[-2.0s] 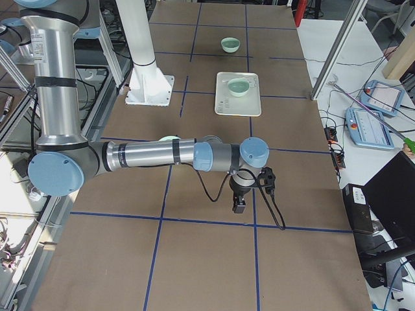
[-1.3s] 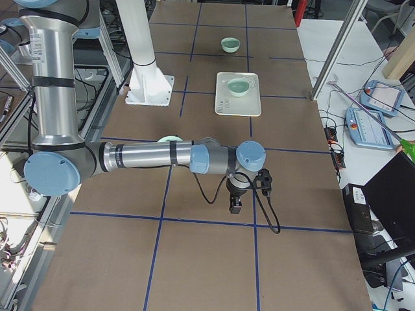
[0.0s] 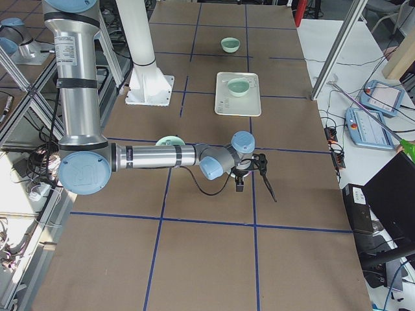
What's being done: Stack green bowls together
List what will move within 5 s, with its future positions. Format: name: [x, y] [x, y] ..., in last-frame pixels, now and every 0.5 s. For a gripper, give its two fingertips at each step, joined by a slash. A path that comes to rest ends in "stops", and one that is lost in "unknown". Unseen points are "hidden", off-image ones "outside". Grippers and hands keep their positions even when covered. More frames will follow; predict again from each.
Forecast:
small green bowl: [239, 167] [239, 167] [239, 167] [240, 130] [240, 93] [237, 86] stops
right gripper: [239, 192]/[239, 187] [241, 187]/[241, 182] [241, 184]/[241, 179] [239, 142]/[239, 138] [238, 99]/[238, 97] [233, 92]/[234, 89] [233, 91]/[233, 88] [232, 90]/[233, 87] [235, 96]/[237, 93] [240, 105]/[241, 101] [243, 115]/[244, 111]
left gripper: outside outside outside outside outside [239, 7]/[239, 6] [239, 8]/[239, 6] [239, 8]/[239, 6] [236, 19]/[236, 17] [232, 32]/[232, 30] [230, 39]/[230, 37]

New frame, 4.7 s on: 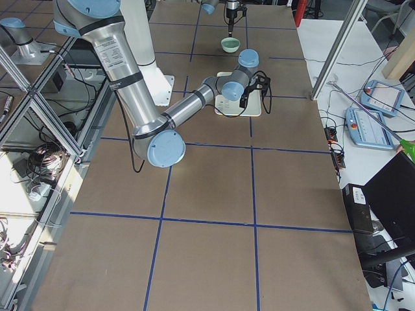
small green bowl: [230, 45] [230, 45] [232, 50] [235, 60] [237, 70] [238, 74] [239, 78] [239, 81] stops
right gripper: [242, 108]/[243, 104] [244, 120]/[245, 116] [244, 130]/[244, 126] [243, 140]/[243, 135] [242, 149]/[242, 144] [242, 150]/[242, 145] [242, 150]/[242, 146] [242, 150]/[243, 146] [242, 150]/[243, 145] [246, 167]/[246, 162] [250, 191]/[249, 187]
left gripper: [230, 38]/[230, 36] [230, 41]/[230, 39] [231, 47]/[231, 45] [234, 57]/[234, 55] [236, 66]/[236, 64] [237, 70]/[237, 68] [237, 73]/[237, 72] [238, 72]/[238, 70] [240, 70]/[240, 67] [241, 45]/[241, 43] [243, 22]/[243, 19]

